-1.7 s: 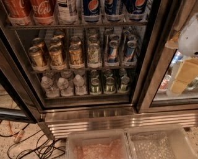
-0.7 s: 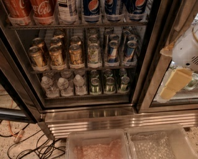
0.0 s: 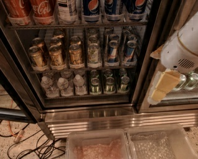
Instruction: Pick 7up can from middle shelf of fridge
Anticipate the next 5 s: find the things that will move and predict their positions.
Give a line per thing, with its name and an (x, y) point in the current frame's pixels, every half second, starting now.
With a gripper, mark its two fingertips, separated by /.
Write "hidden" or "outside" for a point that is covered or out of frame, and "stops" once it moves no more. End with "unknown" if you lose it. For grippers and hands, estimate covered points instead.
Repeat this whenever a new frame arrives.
gripper with yellow fingers: (151, 102)/(151, 55) (144, 103)/(147, 58) (128, 102)/(138, 62) (114, 101)/(128, 63) (102, 101)/(118, 66) (93, 101)/(112, 69) (88, 98)/(110, 70) (83, 92)/(109, 69) (79, 87)/(108, 67) (79, 86)/(108, 67) (81, 84)/(111, 68)

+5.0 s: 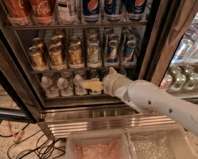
gripper with yellow fingers: (81, 84)/(111, 68) (73, 80)/(105, 67) (67, 75)/(101, 62) (68, 75)/(101, 63) (70, 74)/(103, 63) (72, 73)/(105, 63) (73, 70)/(104, 61) (75, 68)/(103, 60) (79, 66)/(104, 59) (82, 63)/(104, 57) (82, 61)/(104, 56)

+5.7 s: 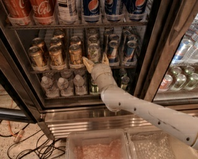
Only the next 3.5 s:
silver and green 7up can: (94, 55) (94, 55) (94, 55) (94, 55) (93, 52) (95, 48) (98, 50) (101, 52)
gripper with yellow fingers: (84, 57)/(105, 53) (84, 56)/(104, 53) (85, 55)/(102, 52) (86, 54)/(102, 52) (85, 51)/(101, 49) (86, 48)/(104, 46) (89, 50)/(107, 48) (91, 53)/(110, 50)

